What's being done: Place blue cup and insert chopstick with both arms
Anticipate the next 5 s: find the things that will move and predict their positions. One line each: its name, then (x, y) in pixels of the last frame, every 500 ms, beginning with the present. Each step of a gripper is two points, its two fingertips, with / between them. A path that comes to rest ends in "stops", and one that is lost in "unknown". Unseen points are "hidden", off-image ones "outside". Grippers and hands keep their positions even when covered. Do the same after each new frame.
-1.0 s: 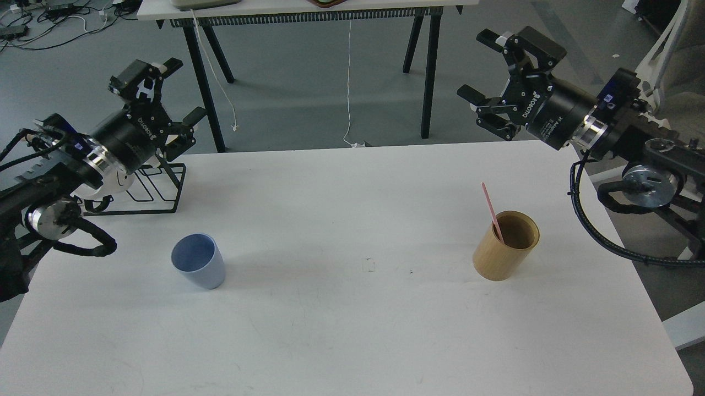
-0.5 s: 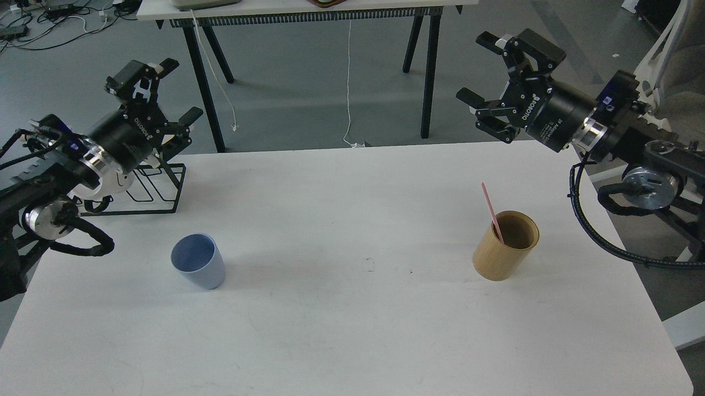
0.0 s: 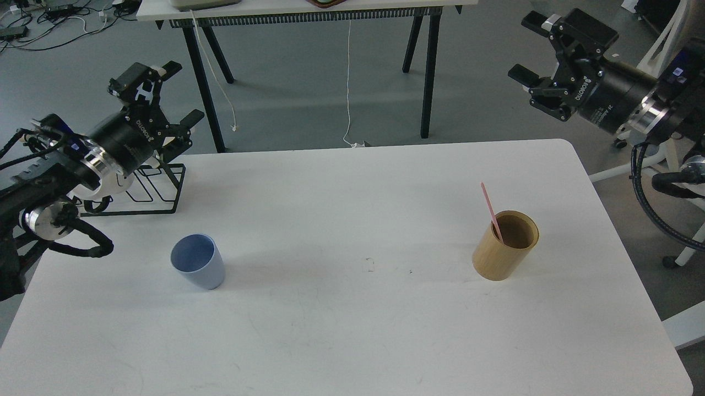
blue cup: (198, 262) (198, 262) (198, 262) (198, 262) (206, 259) (219, 254) (290, 229) (375, 224) (376, 244) stops
robot's left gripper: (175, 70)/(198, 115) (258, 149)/(241, 166) (175, 189)/(141, 174) (195, 236)/(164, 218) (200, 248)/(182, 239) (201, 236)/(201, 236) (285, 189)/(285, 189) (368, 200)/(368, 200) (372, 223)/(367, 218) (379, 195)/(354, 187) (341, 98)/(339, 130)
robot's right gripper: (522, 24)/(509, 72) (530, 29)/(517, 76) (537, 57)/(525, 99) (540, 67)/(529, 109) (542, 68)/(531, 110) (546, 73)/(533, 115) (591, 42)/(570, 87) (625, 33)/(597, 79) (623, 35)/(595, 81) (594, 55)/(577, 99) (556, 135)/(583, 133)

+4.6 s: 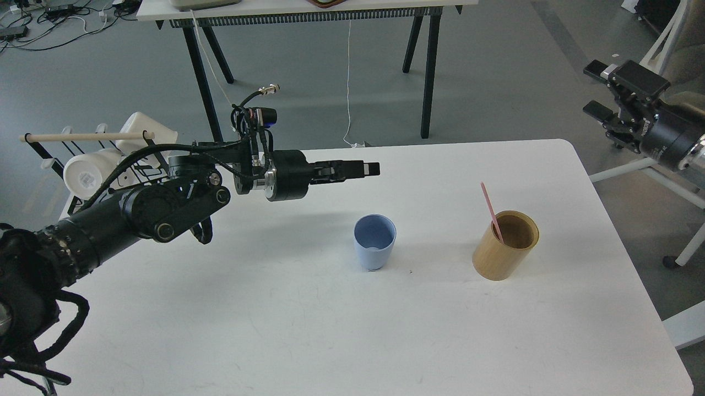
pink chopstick: (497, 223) (497, 223) (497, 223) (497, 223) (498, 221) (522, 196) (475, 169) (406, 158) (369, 184) (354, 214) (353, 223)
robot's left gripper: (376, 173)/(353, 176) (317, 66)/(324, 105) (297, 61)/(310, 101) (295, 64)/(309, 104) (294, 65)/(308, 105) (292, 65)/(307, 105) (276, 81)/(289, 121) (259, 117)/(271, 153) (255, 122)/(268, 159) (255, 124)/(267, 160) (253, 116)/(268, 153)
robot's right gripper: (588, 69)/(584, 106) (545, 164)/(574, 151) (503, 203)/(530, 181) (472, 208)/(480, 200) (475, 203)/(476, 202) (504, 171)/(504, 171) (505, 80)/(505, 80) (390, 121)/(390, 121) (354, 150)/(354, 150) (334, 180)/(355, 151) (410, 69)/(433, 72)

